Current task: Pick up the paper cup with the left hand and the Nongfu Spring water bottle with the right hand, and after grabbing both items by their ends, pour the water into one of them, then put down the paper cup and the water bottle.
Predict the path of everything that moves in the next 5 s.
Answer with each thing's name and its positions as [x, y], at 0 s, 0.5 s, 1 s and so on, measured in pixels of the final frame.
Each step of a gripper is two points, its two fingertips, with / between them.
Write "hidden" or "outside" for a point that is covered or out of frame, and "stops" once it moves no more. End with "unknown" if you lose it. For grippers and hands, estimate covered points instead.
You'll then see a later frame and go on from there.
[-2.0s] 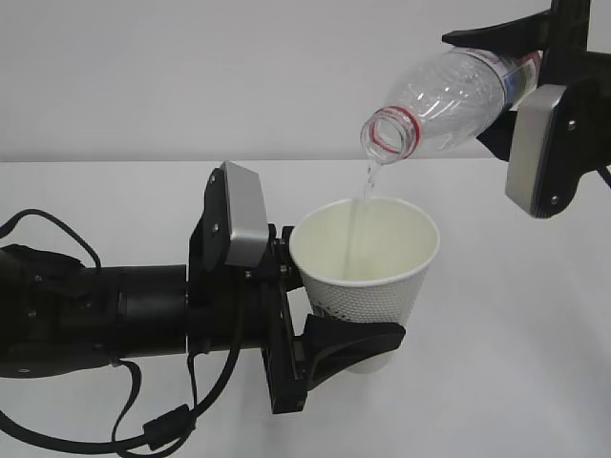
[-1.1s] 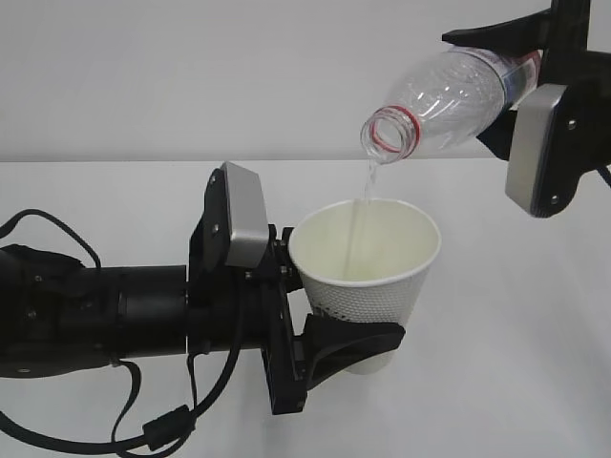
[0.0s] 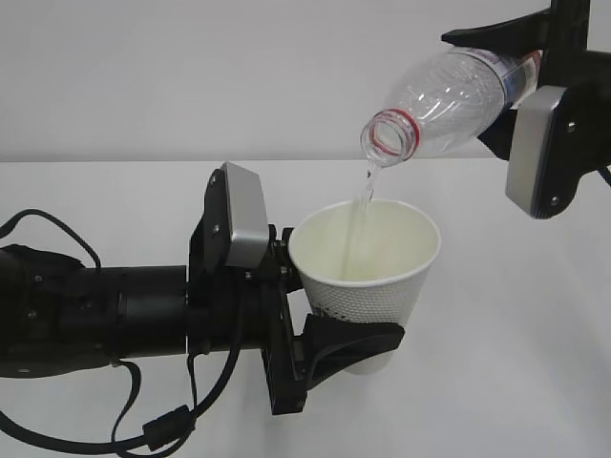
robot's left gripper: [370, 274]/[393, 329] [369, 274]/[393, 329] [369, 274]/[392, 330] [368, 275]/[392, 330] [368, 275]/[392, 331] [367, 277]/[390, 332] [369, 283]/[391, 340] stops

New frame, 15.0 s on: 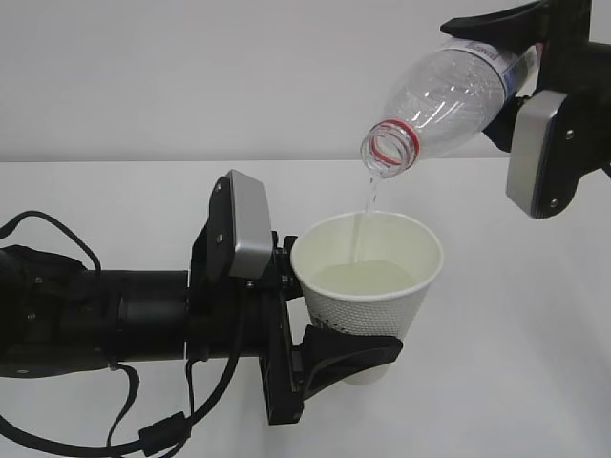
clear plastic water bottle: [459, 100] [459, 100] [459, 100] [459, 101] [459, 100] [459, 99] [459, 98] [460, 94] [462, 76] [464, 52] [476, 38]
robot's right gripper: [448, 91]/[452, 33] [448, 91]/[452, 33] [448, 91]/[452, 33] [448, 91]/[452, 33] [449, 89]/[453, 31] [449, 89]/[453, 30] [450, 88]/[453, 30] [450, 86]/[455, 27] [445, 83]/[456, 20] [440, 82]/[460, 18] [437, 81]/[463, 20]

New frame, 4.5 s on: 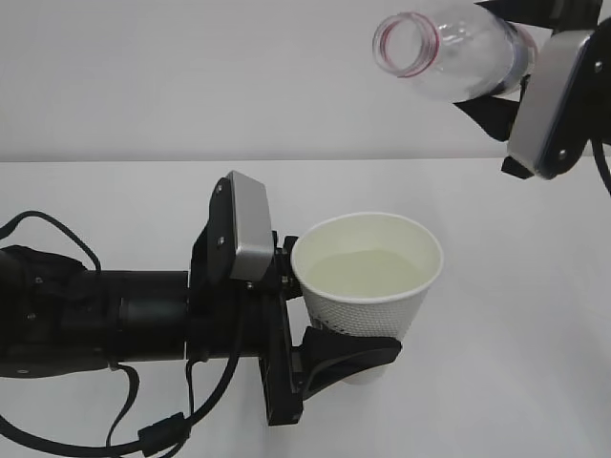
white paper cup: [366, 292] [366, 292] [366, 292] [364, 287] [364, 286] [364, 286] [363, 284] [354, 260] [320, 218] [251, 177] [179, 149]
clear plastic water bottle: [464, 52] [476, 39] [488, 25] [510, 38] [544, 84] [574, 130] [595, 152] [603, 160] [603, 160] [595, 169] [591, 174]
robot's left gripper: [370, 284]/[391, 343] [370, 284]/[391, 343] [370, 284]/[391, 343] [368, 280]/[391, 337] [368, 279]/[391, 336] [368, 279]/[391, 336] [368, 279]/[391, 336] [359, 258]/[386, 307] [322, 214]/[356, 249] [254, 181]/[289, 205] [177, 153]/[215, 167]
robot's right gripper: [441, 82]/[460, 18] [437, 81]/[463, 20] [438, 72]/[469, 16] [460, 82]/[499, 39] [488, 115]/[533, 86] [526, 151]/[575, 133] [561, 163]/outside [562, 161]/outside [562, 161]/outside [557, 167]/[609, 156] [550, 179]/[601, 169]

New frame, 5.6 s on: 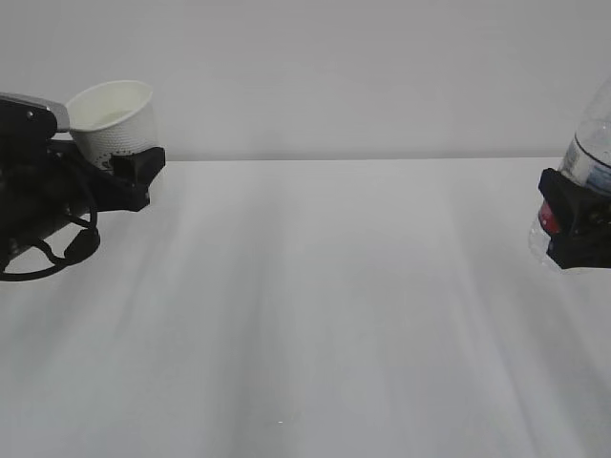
white paper cup: [118, 135] [96, 131] [73, 126] [53, 123] [61, 137] [77, 157] [87, 180] [89, 183] stops
clear plastic water bottle: [590, 175] [589, 175] [588, 175] [587, 175] [579, 181] stops
robot's left gripper: [119, 145]/[159, 154] [93, 151]/[136, 156] [67, 138]/[112, 141] [52, 135]/[98, 138] [58, 149]/[102, 152] [71, 166]/[113, 168] [82, 189]/[121, 188] [82, 191]/[122, 190] [76, 187]/[127, 186] [65, 215]/[116, 214] [58, 217]/[109, 222]
robot's right gripper: [550, 180]/[601, 168] [550, 180]/[600, 169] [548, 181]/[599, 169] [548, 181]/[598, 169] [536, 195]/[585, 182] stops

